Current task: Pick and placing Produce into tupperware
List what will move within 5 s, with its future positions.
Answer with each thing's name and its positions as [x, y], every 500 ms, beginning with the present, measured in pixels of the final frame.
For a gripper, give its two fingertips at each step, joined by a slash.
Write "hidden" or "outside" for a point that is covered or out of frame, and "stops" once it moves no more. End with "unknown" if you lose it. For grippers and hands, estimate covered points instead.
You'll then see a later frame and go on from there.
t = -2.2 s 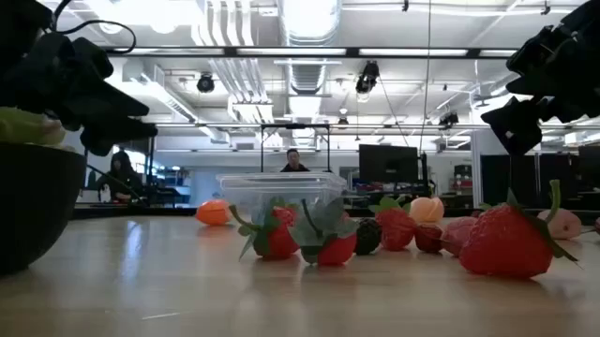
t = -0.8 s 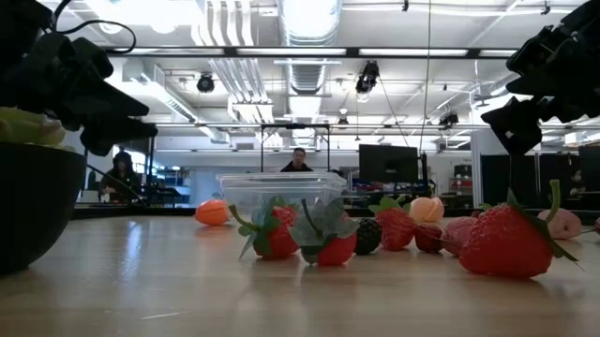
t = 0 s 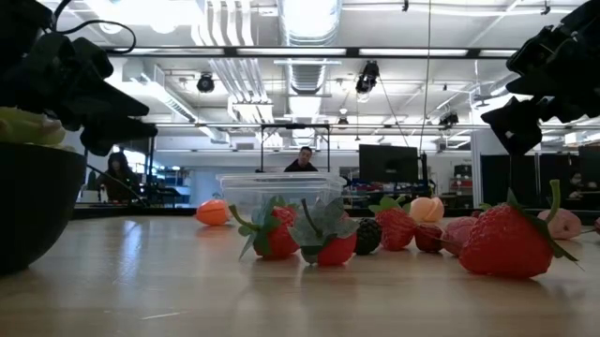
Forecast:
robot's left gripper: [154, 131]/[147, 112] [154, 131]/[147, 112] [154, 131]/[147, 112] [155, 129]/[147, 112] [166, 89]/[162, 72] [155, 57]/[154, 27] [155, 73]/[158, 45] [157, 75]/[160, 48] [159, 68]/[158, 38] [162, 64]/[158, 33] [175, 61]/[180, 33]
robot's right gripper: [504, 96]/[482, 123] [504, 96]/[482, 123] [499, 77]/[476, 104] outside/[473, 18] [462, 21]/[455, 50] [462, 23]/[456, 53] [462, 27]/[457, 56] [467, 24]/[461, 53] [470, 6]/[459, 38] [439, 9]/[439, 30] [455, 63]/[470, 75]

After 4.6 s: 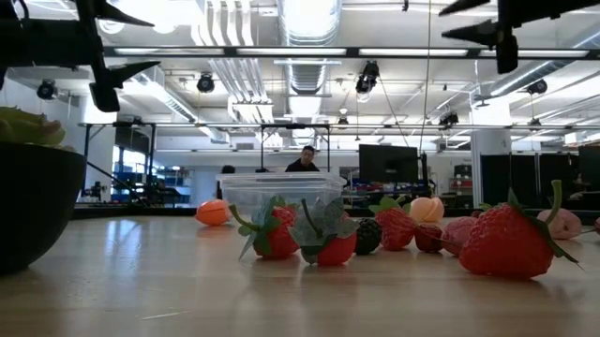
robot's left gripper: [162, 64]/[158, 33] [174, 68]/[182, 44] [153, 86]/[169, 70] [147, 113]/[164, 96] [148, 111]/[164, 94] [149, 115]/[167, 99] [152, 118]/[171, 104] [189, 98]/[208, 78] [206, 111]/[226, 92] [206, 147]/[224, 135] [198, 151]/[215, 144]
robot's right gripper: [435, 24]/[439, 41] [460, 71]/[480, 82] [483, 94]/[519, 96] [478, 116]/[509, 111] [491, 156]/[516, 145] [480, 174]/[497, 165] [470, 179]/[488, 173] [458, 180]/[476, 173] [462, 181]/[481, 174] [470, 190]/[495, 184] [472, 194]/[500, 188]

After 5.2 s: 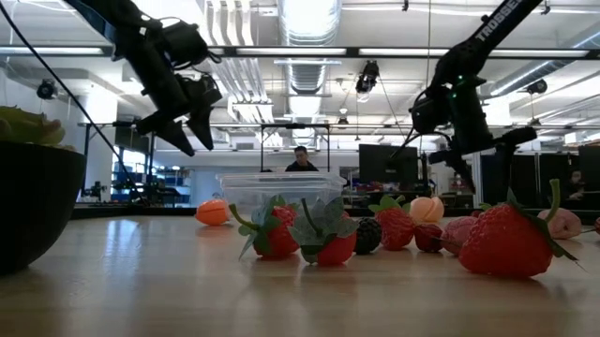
small red berry: hidden hidden hidden hidden hidden hidden hidden [410, 168] [339, 158] hidden hidden
robot's left gripper: [195, 153]/[211, 146] [194, 161]/[209, 157] [195, 166]/[210, 162] [198, 164]/[212, 160] [198, 165]/[212, 160] [198, 164]/[212, 160] [198, 165]/[212, 160] [197, 165]/[212, 160] [204, 155]/[219, 145] [197, 141]/[213, 126] [198, 129]/[209, 112]
robot's right gripper: [481, 193]/[510, 185] [509, 200]/[543, 189] [493, 204]/[525, 198] [495, 213]/[527, 210] [495, 216]/[523, 215] [499, 217]/[519, 216] [487, 212]/[506, 211] [402, 171]/[418, 176] [327, 159]/[339, 166] [307, 180]/[322, 186] [311, 104]/[324, 106]

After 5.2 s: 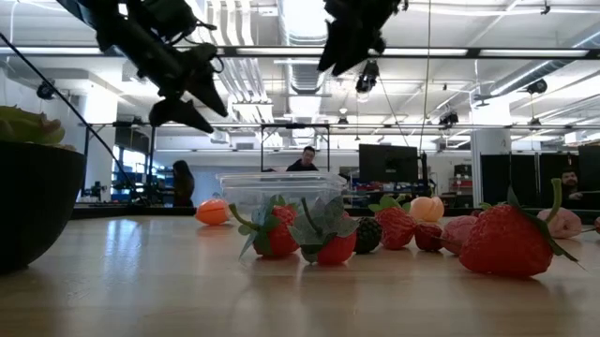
orange toy carrot: [214, 213] [214, 213] [216, 213] [218, 213] [227, 213] [234, 213] [233, 213] [231, 213] [230, 213] [227, 185] [277, 127]
clear plastic container: [281, 198] [281, 198] [282, 198] [282, 198] [291, 199] [302, 200] stops
robot's left gripper: [211, 127]/[223, 112] [217, 133]/[230, 118] [169, 182]/[186, 171] [188, 202]/[200, 190] [208, 210]/[226, 199] [225, 196]/[241, 191] [214, 204]/[234, 199] [219, 216]/[239, 211] [222, 213]/[235, 211] [199, 180]/[210, 179] [272, 129]/[280, 119]
robot's right gripper: [324, 73]/[336, 76] [361, 45]/[377, 49] [372, 53]/[391, 57] [373, 54]/[393, 58] [376, 56]/[396, 61] [379, 59]/[399, 62] stops

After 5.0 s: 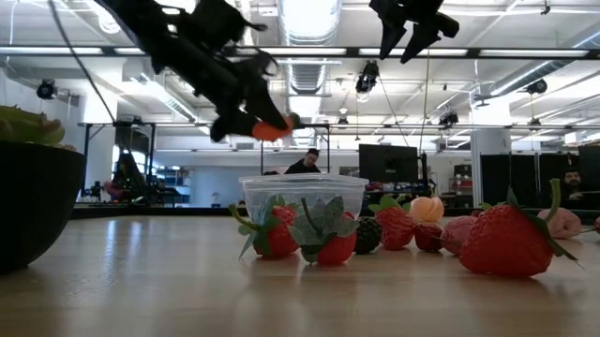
orange toy carrot: [277, 127] [289, 164] [301, 201] [305, 208] stops
robot's left gripper: [272, 129]/[280, 119] [289, 153]/[299, 142] [287, 146]/[305, 127] [270, 151]/[283, 129] [254, 131]/[265, 107] [254, 101]/[265, 71] [249, 97]/[260, 67] [253, 112]/[264, 83] stops
robot's right gripper: [382, 61]/[401, 64] [395, 69]/[416, 71] [393, 68]/[413, 71] [418, 68]/[438, 72] [436, 95]/[458, 108] [433, 101]/[456, 119] [448, 52]/[465, 81] [514, 114]/[548, 128] [513, 163]/[544, 165] [494, 194]/[522, 198] [499, 228]/[521, 225]

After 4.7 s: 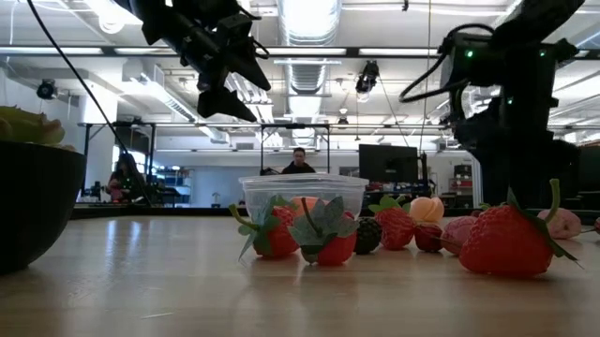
robot's left gripper: [254, 113]/[265, 83] [253, 113]/[265, 83] [253, 113]/[265, 83] [253, 113]/[265, 83] [248, 109]/[260, 79] [214, 100]/[225, 70] [199, 113]/[209, 81] [184, 128]/[190, 95] [178, 136]/[185, 98] [197, 78]/[188, 32] [166, 2]/outside
robot's right gripper: [496, 209]/[521, 211] [492, 230]/[513, 228] [488, 228]/[502, 226] [462, 206]/[474, 207] [342, 136]/[353, 142] [319, 158]/[334, 164] [317, 116]/[338, 127] [361, 126]/[379, 132] [447, 170]/[470, 170] [452, 166]/[478, 171] [452, 167]/[478, 171]

